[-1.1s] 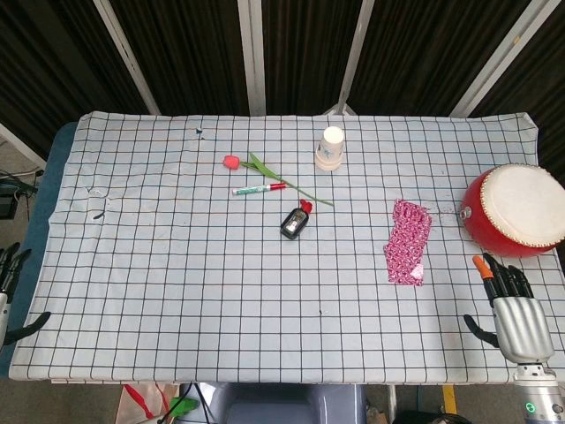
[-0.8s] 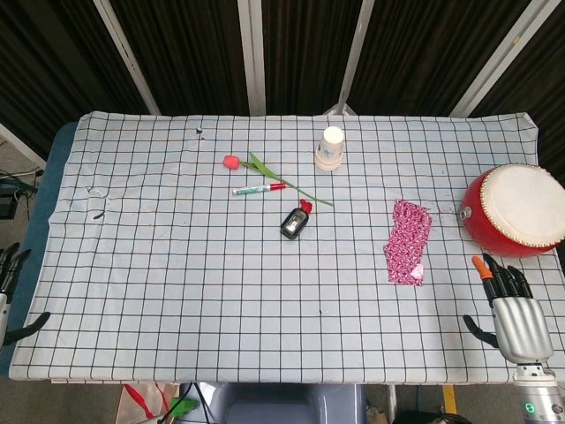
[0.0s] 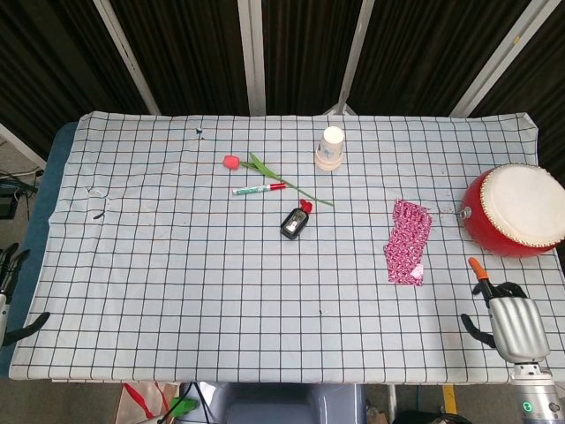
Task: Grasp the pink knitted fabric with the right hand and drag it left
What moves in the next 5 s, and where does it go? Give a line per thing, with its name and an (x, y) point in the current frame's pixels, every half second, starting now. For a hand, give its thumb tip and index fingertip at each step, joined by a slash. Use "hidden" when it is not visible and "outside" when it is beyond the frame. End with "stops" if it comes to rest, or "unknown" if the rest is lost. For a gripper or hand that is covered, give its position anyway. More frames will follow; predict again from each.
pink patterned fabric piece: (405, 274) (405, 274) (405, 274) (405, 274) (405, 274) (405, 274) (405, 274) (407, 274) (407, 276) (408, 284) (411, 296)
right robot hand: (463, 316)/(471, 260) (474, 304)/(471, 259) (470, 308)/(456, 269) (451, 310)/(433, 274) (432, 305)/(413, 272) (419, 300)/(401, 271) (421, 298)/(403, 269) (424, 302)/(407, 274) (426, 306)/(408, 279) (429, 314)/(409, 288) (431, 326)/(411, 300)

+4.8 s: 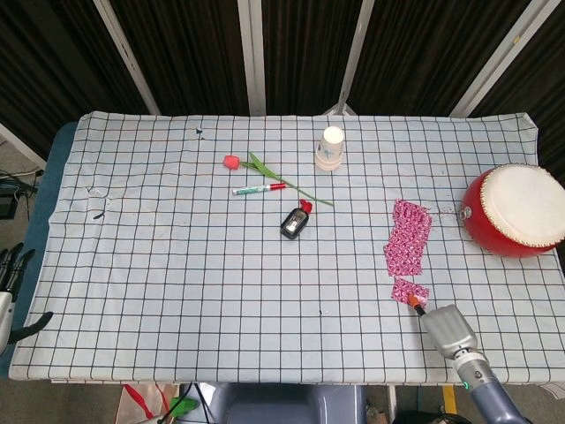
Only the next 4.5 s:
pink patterned fabric piece: (403, 264) (403, 264) (403, 264) (403, 264) (403, 264) (393, 263) (374, 262) (356, 262) stops
right robot hand: (431, 322)/(411, 297) (432, 330)/(410, 305) (416, 310)/(396, 283) (415, 294)/(398, 268) (416, 289)/(400, 265) (405, 289)/(390, 265) (386, 287)/(370, 264) (369, 288)/(352, 265) (370, 284)/(354, 257) (386, 284)/(370, 242)

